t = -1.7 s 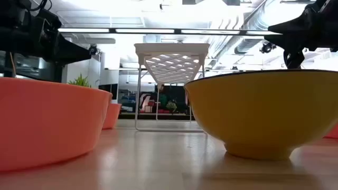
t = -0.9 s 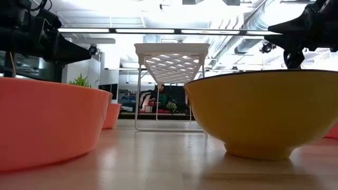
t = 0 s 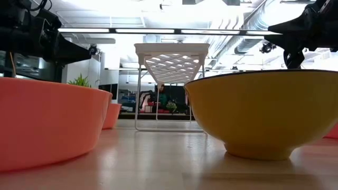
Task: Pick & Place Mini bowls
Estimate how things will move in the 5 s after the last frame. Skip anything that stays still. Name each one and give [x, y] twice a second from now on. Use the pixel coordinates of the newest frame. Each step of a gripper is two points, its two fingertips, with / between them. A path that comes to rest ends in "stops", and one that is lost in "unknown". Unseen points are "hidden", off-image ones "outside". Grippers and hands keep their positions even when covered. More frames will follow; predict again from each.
robot's right gripper: [268, 29]/[265, 35] [268, 29]/[265, 35] [268, 29]/[265, 35] [268, 29]/[265, 35] [268, 29]/[265, 35] [268, 29]/[265, 35] [267, 30]/[264, 36] [264, 34]/[262, 41] [265, 29]/[266, 33] [268, 25]/[272, 28] [279, 45]/[285, 46]

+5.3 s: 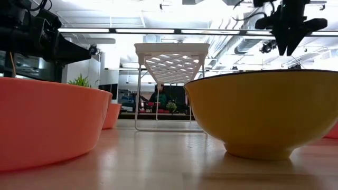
robot's right gripper: [281, 57]/[287, 57] [277, 82]/[289, 82] [277, 106]/[290, 107] [275, 108]/[289, 109] [275, 110]/[288, 111] [275, 114]/[289, 116] [278, 115]/[285, 116] [279, 113]/[280, 113] [267, 95]/[267, 95] [240, 57]/[240, 57] [205, 51]/[205, 51]

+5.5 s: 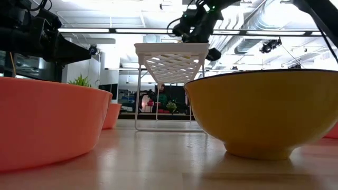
robot's right gripper: [186, 63]/[186, 63] [187, 66]/[187, 66] [187, 66]/[187, 67] [185, 66]/[185, 66] [184, 66]/[188, 69] [186, 55]/[191, 59] [193, 43]/[198, 47] [211, 34]/[215, 38] [229, 22]/[230, 25] [252, 32]/[250, 38] [286, 49]/[281, 56]

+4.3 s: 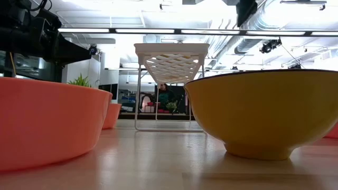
robot's right gripper: [239, 23]/[238, 27] [276, 46]/[271, 52] [293, 49]/[284, 57] [271, 62]/[259, 67] [251, 93]/[241, 93] [250, 118]/[243, 115] [250, 118]/[244, 116] [249, 117]/[247, 117] [254, 106]/[254, 106] [237, 43]/[237, 43] outside

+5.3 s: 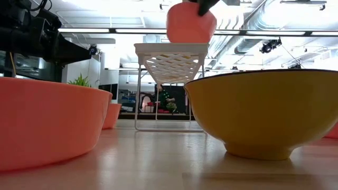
coral mini bowl: [191, 25] [180, 36] [176, 43] [173, 46] [173, 46] [173, 49] [173, 52] stops
robot's right gripper: [199, 16]/[199, 16] [177, 27]/[177, 27] [178, 38]/[178, 38] [173, 37]/[173, 37] [173, 36]/[173, 36] [176, 38]/[176, 39] [183, 14]/[182, 18] [243, 11]/[244, 16] [308, 45]/[312, 51] outside outside

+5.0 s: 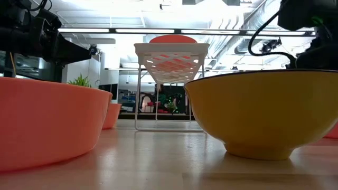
coral mini bowl: [333, 119] [333, 119] [333, 119] [333, 116] [324, 77] [277, 16] [216, 5] [179, 18] [175, 28] [175, 35] [175, 39]
robot's right gripper: outside outside outside outside outside [290, 8]/[290, 8] outside [191, 22]/[191, 22] [193, 31]/[193, 31] [193, 39]/[193, 39] [195, 40]/[195, 40]

